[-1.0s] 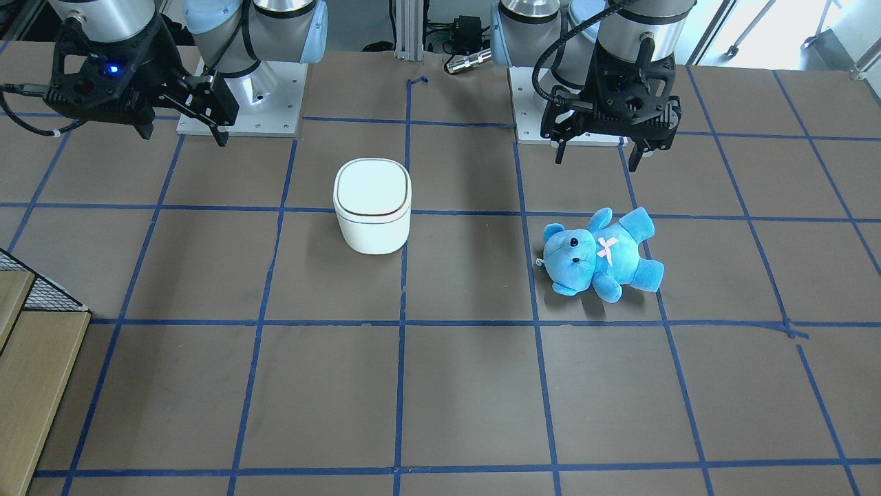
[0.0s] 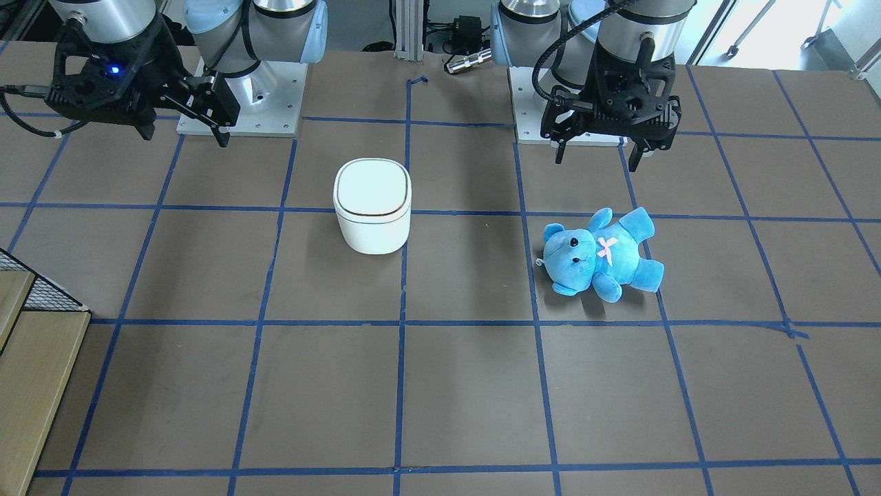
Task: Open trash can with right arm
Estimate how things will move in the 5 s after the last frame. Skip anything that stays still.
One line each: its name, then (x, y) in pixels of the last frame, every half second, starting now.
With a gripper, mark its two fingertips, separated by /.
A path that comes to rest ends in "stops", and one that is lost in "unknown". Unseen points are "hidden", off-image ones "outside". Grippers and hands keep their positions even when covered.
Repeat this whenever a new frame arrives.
robot's right gripper: (222, 141)/(153, 133) (221, 141)/(152, 133) (221, 140)/(151, 134) (224, 139)/(154, 132) (227, 140)/(157, 134) (230, 140)/(161, 134) (231, 140)/(162, 134) (249, 144)/(188, 137) (280, 159)/(250, 155) (316, 178)/(314, 178) (337, 185)/(337, 185)

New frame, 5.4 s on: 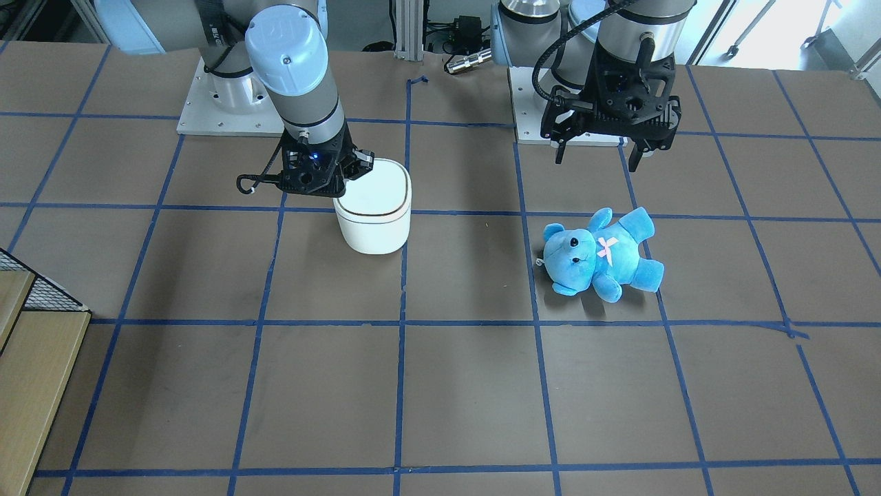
robot's right gripper: (339, 184)/(339, 184) (340, 183)/(339, 183) (341, 182)/(340, 182) (344, 182)/(344, 182) (344, 182)/(344, 182) (347, 185)/(339, 184) (345, 192)/(288, 182) (308, 191)/(243, 182) (250, 177)/(181, 173) (215, 171)/(144, 168) (211, 169)/(140, 164)

